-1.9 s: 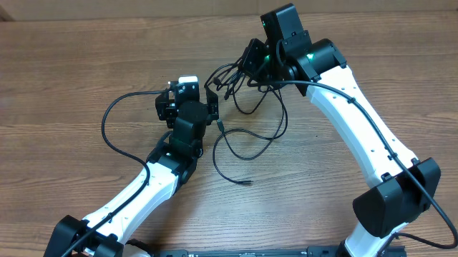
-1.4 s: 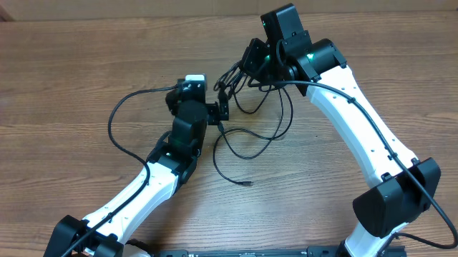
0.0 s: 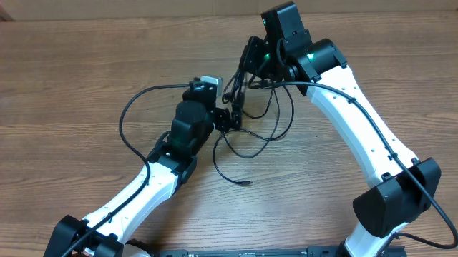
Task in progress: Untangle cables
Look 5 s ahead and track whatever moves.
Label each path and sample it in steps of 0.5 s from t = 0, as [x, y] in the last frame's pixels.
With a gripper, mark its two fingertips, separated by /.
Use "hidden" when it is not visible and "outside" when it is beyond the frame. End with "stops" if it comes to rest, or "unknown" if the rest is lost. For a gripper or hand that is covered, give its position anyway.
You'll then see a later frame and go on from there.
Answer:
robot's left gripper: [208, 87]/[242, 95] [193, 89]/[228, 90] [172, 98]/[207, 93] [192, 99]/[226, 99] [230, 109]/[258, 123] [222, 95]/[253, 106] [192, 96]/[226, 95] [179, 104]/[213, 99] [184, 102]/[218, 98] [175, 90]/[213, 88] [175, 98]/[212, 97]
robot's right gripper: [244, 61]/[244, 61] [241, 62]/[241, 62] [240, 62]/[240, 62] [241, 62]/[241, 62] [242, 62]/[242, 62] [242, 62]/[242, 62] [242, 62]/[242, 62] [242, 62]/[242, 62] [242, 62]/[242, 62] [245, 75]/[258, 73] [243, 74]/[257, 70]

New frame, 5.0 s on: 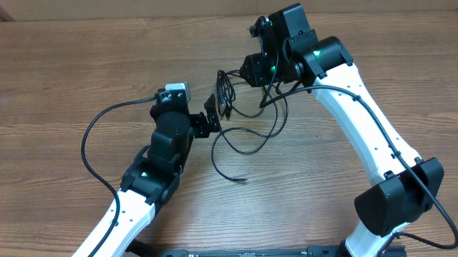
tangled black cables: [245, 119] [245, 119] [245, 119] [245, 119] [245, 119] [245, 119] [244, 116] [243, 112] [241, 109] stops
robot's left gripper: [175, 98]/[212, 97] [169, 119]/[206, 117] [165, 120]/[202, 118] [165, 120]/[202, 118] [165, 120]/[202, 118] [165, 120]/[202, 118] [165, 120]/[202, 118] [165, 120]/[202, 118] [165, 120]/[202, 118] [165, 120]/[202, 118] [181, 110]/[215, 104]
robot's right gripper: [243, 74]/[257, 70] [240, 67]/[254, 63] [234, 68]/[242, 66] [231, 72]/[238, 71] [225, 79]/[232, 78] [218, 87]/[225, 86] [223, 86]/[223, 86] [227, 87]/[227, 87] [239, 66]/[239, 66] [241, 66]/[241, 66] [243, 65]/[243, 65]

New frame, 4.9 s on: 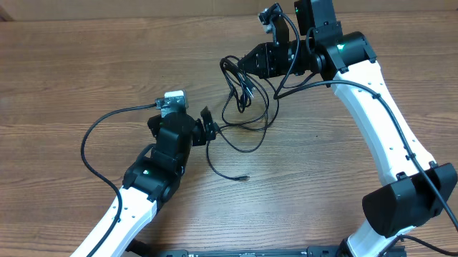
tangled black cables: [241, 109] [242, 107] [239, 110] [237, 114] [233, 117] stops
robot's left gripper: [171, 113]/[207, 108] [207, 98]/[237, 94] [229, 92]/[252, 87] [213, 105]/[238, 94] [199, 111]/[226, 97] [167, 135]/[196, 117] [155, 139]/[180, 116] [152, 142]/[177, 118] stops
robot's right gripper: [242, 65]/[242, 65] [242, 64]/[242, 64] [235, 66]/[235, 66] [235, 66]/[235, 66] [237, 66]/[237, 66] [239, 67]/[249, 66] [232, 76]/[248, 73] [230, 105]/[239, 90] [227, 112]/[229, 94] [215, 117]/[214, 101] [213, 120]/[212, 108]

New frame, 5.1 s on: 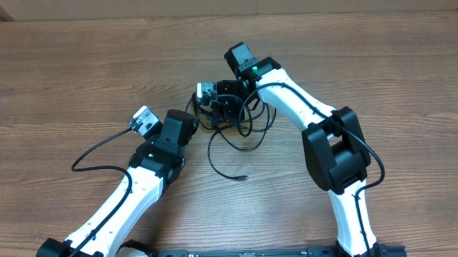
tangled black cables: [231, 119] [229, 120] [229, 119] [237, 115] [243, 117] [241, 117] [237, 122] [235, 124] stops
robot's right gripper: [213, 122]/[212, 110] [208, 117]/[208, 115] [210, 102]/[210, 102] [227, 88]/[227, 88] [241, 68]/[241, 68] [242, 55]/[242, 55] [221, 79]/[226, 76] [218, 84]/[229, 75] [212, 80]/[226, 69] [208, 96]/[221, 87] [205, 105]/[220, 93]

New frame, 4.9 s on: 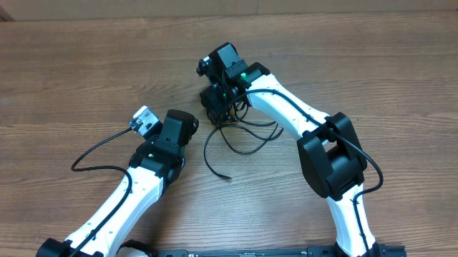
tangled black cables: [235, 124] [235, 124] [235, 124] [237, 119] [242, 110] [229, 94] [227, 89] [230, 86] [240, 83] [244, 88] [248, 93]
robot's left gripper: [152, 142]/[177, 118] [152, 142]/[177, 118] [152, 142]/[177, 118] [152, 142]/[177, 118] [152, 142]/[176, 118] [152, 142]/[176, 118] [152, 142]/[176, 118] [155, 141]/[180, 118] [199, 104]/[230, 106] [187, 98]/[219, 104] [193, 94]/[217, 101]
robot's right gripper: [205, 103]/[219, 92] [196, 112]/[215, 97] [200, 110]/[218, 97] [211, 104]/[212, 103] [228, 97]/[228, 97] [235, 61]/[235, 61] [234, 47]/[234, 47] [235, 48]/[235, 48] [257, 41]/[257, 41] [267, 41]/[267, 41] [267, 46]/[267, 46]

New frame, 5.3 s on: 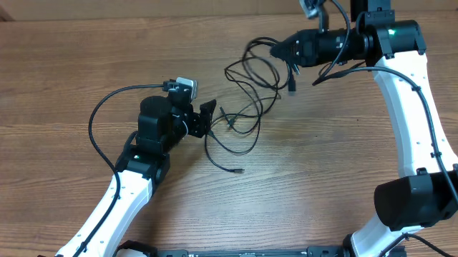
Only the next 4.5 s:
tangled black cables: [250, 96] [253, 89] [237, 76] [231, 77] [226, 82] [229, 99] [232, 116] stops
robot's left gripper: [193, 96]/[214, 102] [189, 100]/[216, 107] [190, 94]/[215, 101] [196, 64]/[221, 79] [209, 61]/[215, 66] [194, 47]/[218, 63] [177, 52]/[201, 61] [174, 66]/[206, 77] [173, 92]/[208, 103] [173, 106]/[206, 116]
robot's right gripper: [275, 52]/[275, 52] [270, 44]/[270, 44] [261, 35]/[261, 35] [240, 38]/[240, 38] [238, 38]/[238, 38] [238, 38]/[238, 38] [239, 39]/[238, 37] [240, 34]/[239, 33] [234, 62]/[260, 55] [244, 99]/[267, 84]

